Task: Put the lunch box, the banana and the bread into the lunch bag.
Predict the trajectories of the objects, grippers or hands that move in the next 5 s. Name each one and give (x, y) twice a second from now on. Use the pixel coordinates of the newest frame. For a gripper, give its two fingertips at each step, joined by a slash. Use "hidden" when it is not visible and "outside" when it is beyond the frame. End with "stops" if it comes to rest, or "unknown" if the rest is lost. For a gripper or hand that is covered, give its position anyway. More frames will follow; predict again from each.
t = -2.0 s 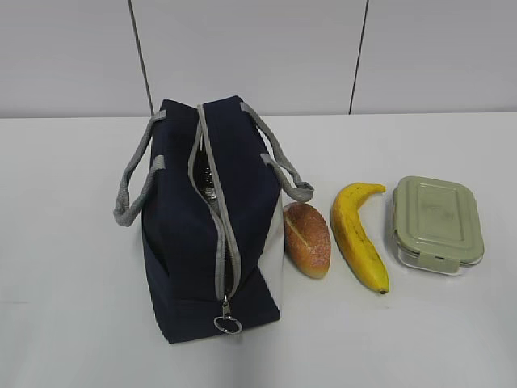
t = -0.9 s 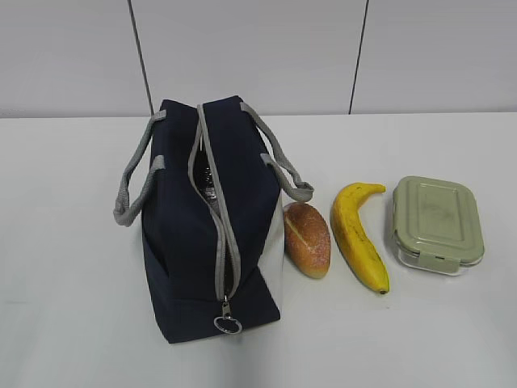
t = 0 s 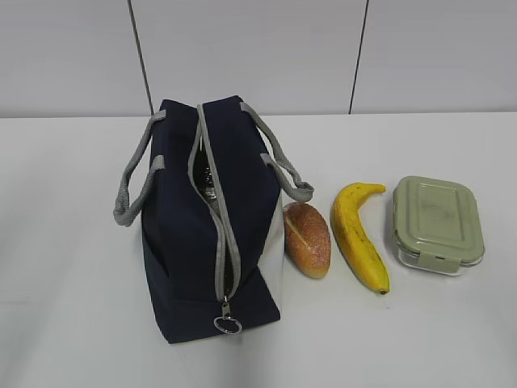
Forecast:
robot's left gripper: outside outside (9, 133)/(47, 115) (110, 129)/(145, 114) (131, 156)/(168, 145) (149, 161)/(185, 148) (155, 170)/(188, 158) (161, 171)/(167, 169) (157, 175)/(158, 175) stops

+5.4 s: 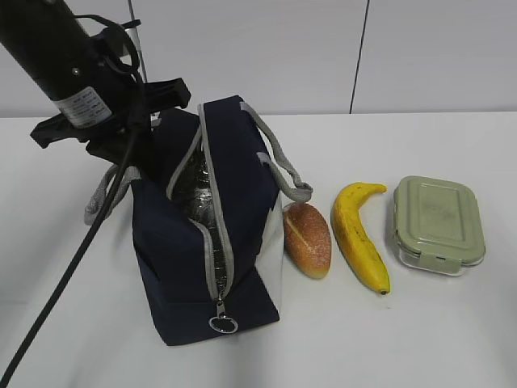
green-lidded lunch box: (438, 225) (438, 225) (438, 225) (438, 225) (438, 225) (438, 225) (438, 225) (437, 224) (425, 214) (413, 203) (394, 179)
robot's right gripper: outside outside (496, 200)/outside (474, 217)/(512, 230) (469, 208)/(506, 221) (464, 208)/(503, 222) (455, 214)/(490, 232) (445, 217)/(474, 239) (438, 215)/(464, 238) (437, 213)/(452, 229) (423, 167)/(432, 187)

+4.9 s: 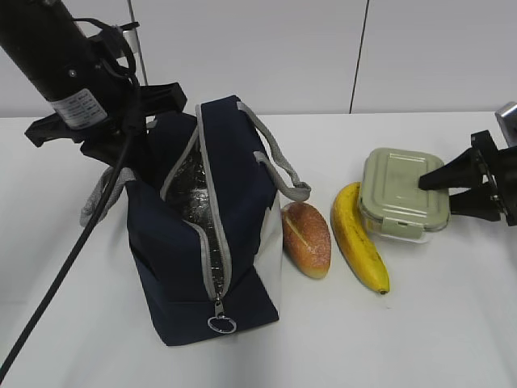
navy lunch bag: (204, 221) (207, 220) (208, 219) (209, 220) (213, 222) (214, 222) stops
green-lidded lunch box: (404, 195) (362, 130) (304, 86) (257, 98) (252, 148) (232, 172) (222, 187) (220, 201) (218, 215) (219, 226) (218, 230)
brown bread roll: (307, 240) (307, 240) (307, 240) (308, 240) (317, 240) stops
robot's left gripper: (152, 179)/(152, 179) (158, 174)/(158, 174) (164, 169)/(164, 169) (164, 168)/(164, 168) (164, 168)/(164, 168) (165, 167)/(165, 167) (166, 165)/(166, 165) (173, 163)/(173, 163) (176, 163)/(176, 162) (175, 163)/(176, 163) (166, 170)/(166, 170)
robot's right gripper: (425, 183)/(436, 202) (399, 123)/(406, 144) (324, 47)/(334, 73) (270, 78)/(287, 101) (267, 134)/(288, 148) (249, 148)/(273, 160) (233, 187)/(258, 197) (214, 193)/(238, 204) (217, 212)/(241, 222) (213, 217)/(245, 230) (213, 189)/(251, 197)

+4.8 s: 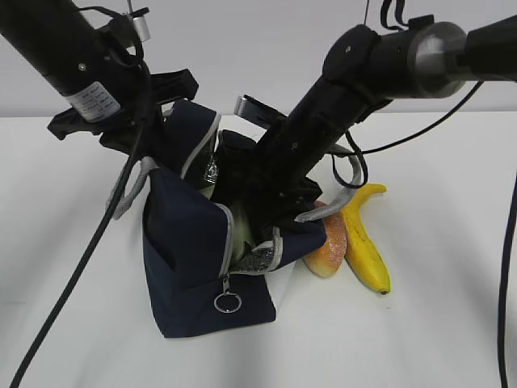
navy lunch bag: (220, 223) (213, 221) (211, 221) stops
yellow banana: (357, 236) (357, 236) (357, 236) (357, 236) (357, 236) (357, 236) (362, 235) (385, 224) (385, 144) (278, 135) (259, 183)
brown bread roll: (323, 239) (317, 239) (314, 239) stops
robot's left gripper: (172, 167)/(172, 167) (161, 172)/(161, 172) (156, 174)/(156, 174) (155, 174)/(155, 174) (153, 174)/(153, 174) (151, 175)/(151, 175) stops
robot's right gripper: (212, 214)/(250, 224) (214, 162)/(253, 170) (289, 87)/(335, 85) (361, 176)/(408, 164) (357, 230)/(400, 216) (348, 250)/(384, 236) (348, 257)/(371, 248) (370, 252)/(391, 243) (377, 158)/(403, 151) (267, 141)/(285, 139) (254, 190)/(272, 189)

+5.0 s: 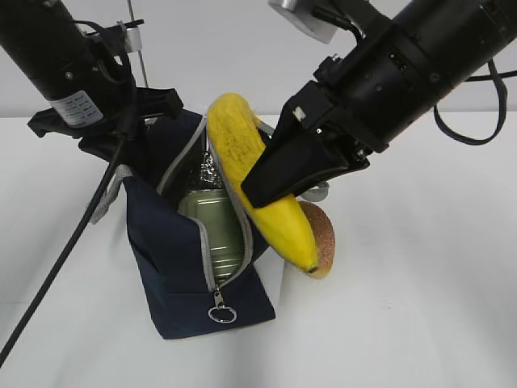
yellow banana: (259, 183) (218, 208) (203, 245) (189, 214) (195, 187) (203, 206) (207, 215) stops
robot's right gripper: (254, 190)/(272, 189) (212, 220)/(232, 217) (194, 251)/(213, 249) (176, 223)/(197, 225) (181, 183)/(205, 188) (197, 208)/(221, 212) (191, 182)/(234, 185) (266, 104)/(309, 100) (355, 212)/(397, 196) (320, 243)/(363, 230) (296, 253)/(342, 242)

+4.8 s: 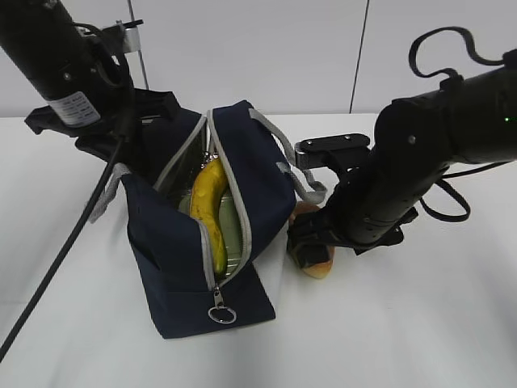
brown bread roll: (311, 239) (310, 239) (333, 239) (383, 197) (360, 168) (290, 164) (220, 160) (209, 175) (209, 195) (212, 205) (218, 205)
robot's right gripper: (304, 261)/(351, 250) (290, 253)/(334, 242) (303, 258)/(333, 249) (381, 217)/(416, 205) (332, 172)/(367, 168) (233, 135)/(265, 149) (204, 154)/(235, 169) (190, 173)/(220, 188) (204, 191)/(236, 201) (194, 175)/(234, 187) (222, 120)/(262, 128)

